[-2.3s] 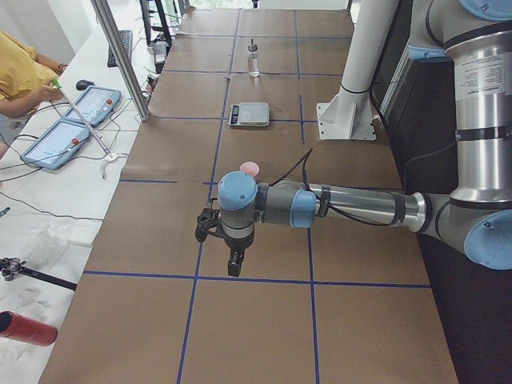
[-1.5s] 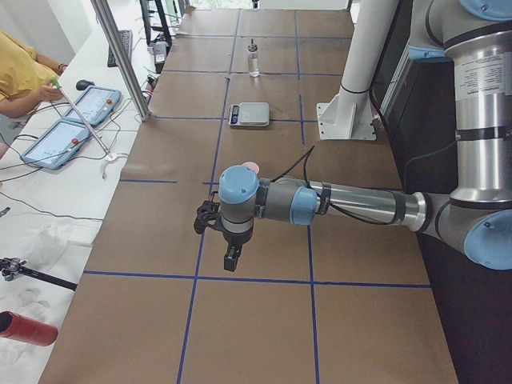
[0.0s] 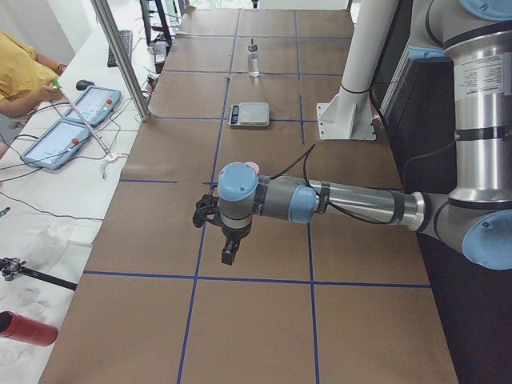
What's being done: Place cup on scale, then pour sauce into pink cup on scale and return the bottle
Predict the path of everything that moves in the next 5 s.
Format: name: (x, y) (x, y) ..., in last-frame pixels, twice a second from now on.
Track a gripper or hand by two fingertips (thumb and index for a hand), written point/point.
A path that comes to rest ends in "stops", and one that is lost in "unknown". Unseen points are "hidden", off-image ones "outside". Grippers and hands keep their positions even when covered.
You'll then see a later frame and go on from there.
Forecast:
pink cup: (250, 174) hidden hidden hidden (250, 174) (250, 174) (250, 174) (250, 174) (250, 174) (249, 172) (247, 159)
robot's left gripper: (231, 260)/(241, 233) (229, 249)/(241, 223) (230, 231)/(239, 206) (232, 207)/(240, 184) (235, 194)/(243, 173) (241, 191)/(246, 171) (244, 192)/(246, 172) (247, 187)/(248, 169) (250, 187)/(252, 171) (251, 181)/(251, 180) (246, 155)/(246, 154)

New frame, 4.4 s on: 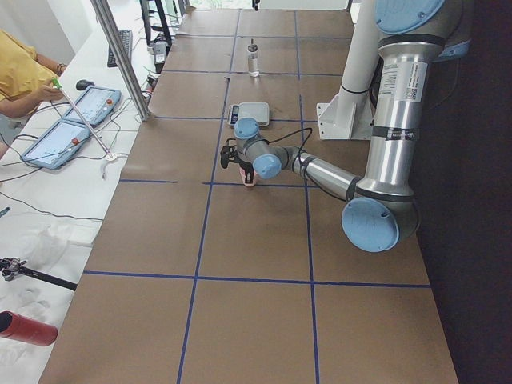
pink cup: (250, 174) (247, 162) (248, 143) (249, 124) (249, 105) stops
robot's left gripper: (251, 183)/(252, 178) (248, 164)/(248, 164) (246, 123)/(245, 123) (252, 105)/(252, 105) (252, 105)/(252, 105) (253, 107)/(253, 106) (254, 105)/(253, 98) (244, 99)/(243, 90) (242, 98)/(241, 88) (235, 105)/(235, 95) (230, 119)/(232, 108)
robot's right gripper: (259, 12)/(256, 10) (258, 12)/(255, 10) (260, 15)/(256, 13) (262, 17)/(258, 15) (263, 18)/(258, 16) (264, 19)/(260, 17) (265, 20)/(260, 18) (261, 27)/(259, 26) (268, 45)/(266, 44) (274, 61)/(273, 58) (267, 62)/(267, 56)

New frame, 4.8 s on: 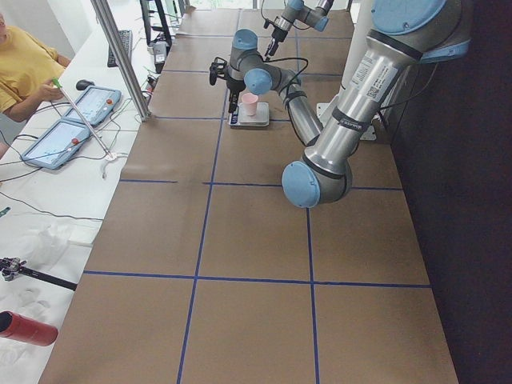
robot's left gripper: (232, 113)/(233, 103) (229, 124)/(231, 114) (229, 125)/(231, 114) (229, 125)/(232, 114) (229, 125)/(232, 114) stops
robot's right gripper: (268, 62)/(268, 58) (268, 61)/(267, 54) (266, 59)/(266, 51) (265, 63)/(264, 55) (264, 65)/(263, 57) (261, 64)/(260, 55) (257, 64)/(257, 55) (254, 69)/(254, 60) (253, 68)/(253, 59) (248, 66)/(248, 60) (247, 62)/(246, 54)

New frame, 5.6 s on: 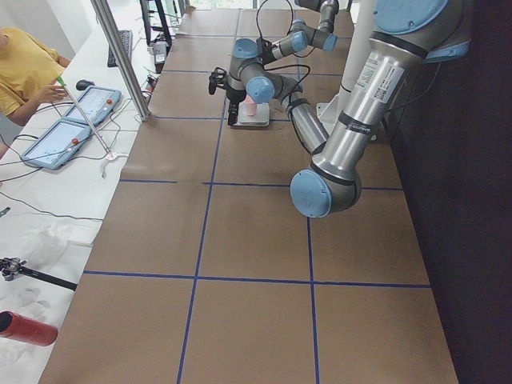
hand (person's right) on the left: (59, 86)/(65, 91) (59, 86)/(65, 91) (59, 86)/(65, 91) (59, 86)/(65, 91) (59, 86)/(65, 91) (59, 85)/(65, 91) (58, 83)/(64, 91) (57, 81)/(63, 90) (45, 70)/(51, 78) (25, 53)/(31, 57) (7, 38)/(14, 38)
robot's right gripper: (247, 72)/(245, 60) (249, 73)/(246, 61) (247, 72)/(243, 60) (246, 65)/(241, 55) (245, 62)/(240, 54) (244, 61)/(239, 52) (244, 66)/(242, 53) (248, 71)/(248, 59) (247, 67)/(249, 59) stops

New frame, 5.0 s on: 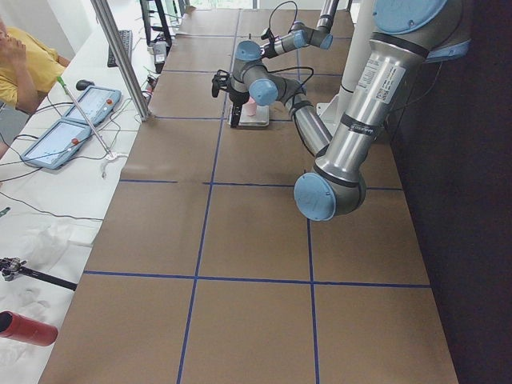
hand (person's right) on the left: (7, 38)/(14, 38) (16, 45)/(24, 47) (29, 55)/(36, 59) (45, 70)/(49, 76) (55, 81)/(58, 88) stops
robot's left gripper: (234, 127)/(236, 113) (234, 127)/(236, 112) (234, 127)/(236, 112) (234, 127)/(236, 112) (234, 126)/(236, 111) (235, 125)/(236, 110) (237, 125)/(238, 110) (237, 126)/(238, 111) (236, 134)/(240, 120) (225, 149)/(231, 135) (202, 177)/(213, 160)
robot's right gripper: (247, 63)/(250, 58) (246, 62)/(249, 57) (247, 64)/(250, 58) (249, 67)/(252, 61) (251, 69)/(254, 61) (255, 71)/(258, 63) (265, 70)/(267, 61) (271, 62)/(272, 53) (272, 57)/(271, 48) (260, 44)/(258, 35) (243, 20)/(241, 11)

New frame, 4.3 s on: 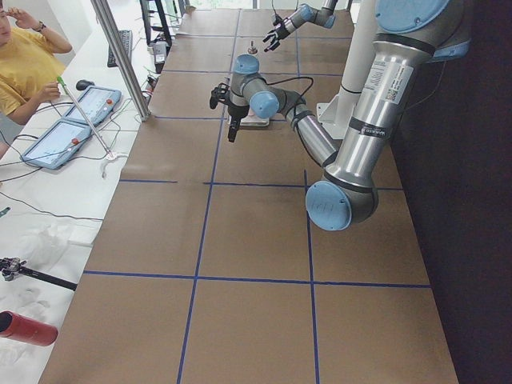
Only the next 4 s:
hand (person's left) on the right: (14, 22)/(6, 12) (20, 25)/(12, 15) (25, 28)/(19, 18) outside outside outside outside outside outside
robot's left gripper: (232, 142)/(237, 127) (212, 160)/(221, 145) (200, 202)/(211, 181) (202, 273)/(207, 243) (208, 291)/(215, 260) (229, 273)/(236, 245) (234, 276)/(241, 248) (226, 270)/(234, 243) (224, 270)/(233, 242)
robot's right gripper: (266, 52)/(265, 43) (250, 33)/(248, 24) (241, 7)/outside outside (248, 2)/outside (254, 5)/outside stops

